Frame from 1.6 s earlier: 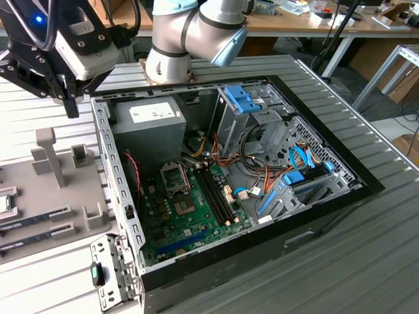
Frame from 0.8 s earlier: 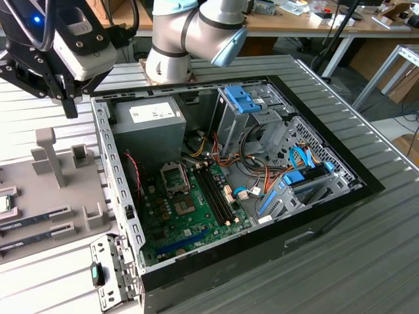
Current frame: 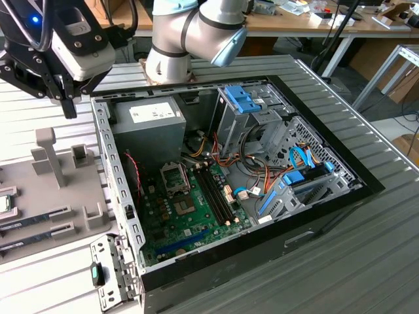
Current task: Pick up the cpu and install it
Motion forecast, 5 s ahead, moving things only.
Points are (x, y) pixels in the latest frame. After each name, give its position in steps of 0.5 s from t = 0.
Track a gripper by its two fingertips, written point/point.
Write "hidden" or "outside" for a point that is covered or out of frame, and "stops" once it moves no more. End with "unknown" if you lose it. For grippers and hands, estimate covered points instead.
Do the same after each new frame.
gripper: (71, 115)/(71, 115) (70, 115)/(70, 115) (69, 116)/(69, 116) (69, 116)/(68, 116) (68, 116)/(67, 116) (67, 116)/(67, 116) (66, 116)/(66, 116) (65, 117)/(64, 117) (63, 117)/(63, 117) stops

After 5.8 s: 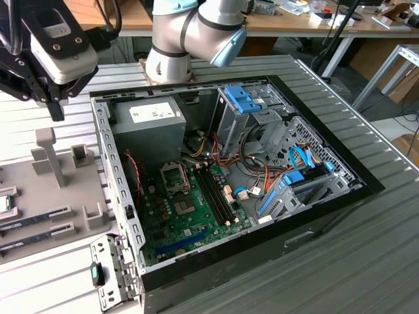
gripper: (59, 118)/(58, 118) (57, 118)/(56, 118) (54, 119)/(53, 119) (50, 119)/(49, 120) (48, 120)/(47, 120) (46, 120)/(45, 120) (44, 121)/(44, 121) (42, 121)/(42, 121) (40, 121)/(40, 121) (38, 122)/(38, 122) (36, 122)/(36, 122)

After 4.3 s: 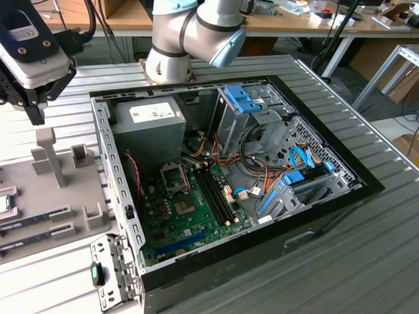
gripper: (39, 122)/(38, 122) (37, 122)/(36, 122) (35, 122)/(34, 122) (31, 123)/(31, 123) (29, 124)/(29, 124) (27, 124)/(27, 124) (26, 124)/(25, 124) (24, 125)/(24, 125) (23, 125)/(23, 125) stops

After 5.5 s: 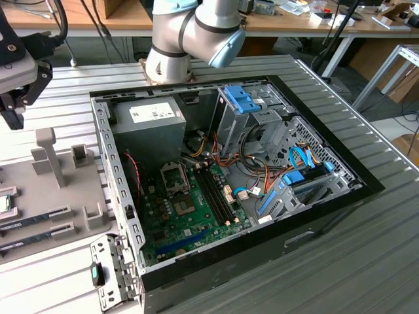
gripper: (18, 126)/(17, 126) (16, 127)/(15, 127) (13, 127)/(12, 127) (11, 128)/(10, 128) (9, 128)/(9, 128) (8, 129)/(8, 129) (7, 129)/(6, 129) (5, 129)/(5, 130) (4, 130)/(4, 130) stops

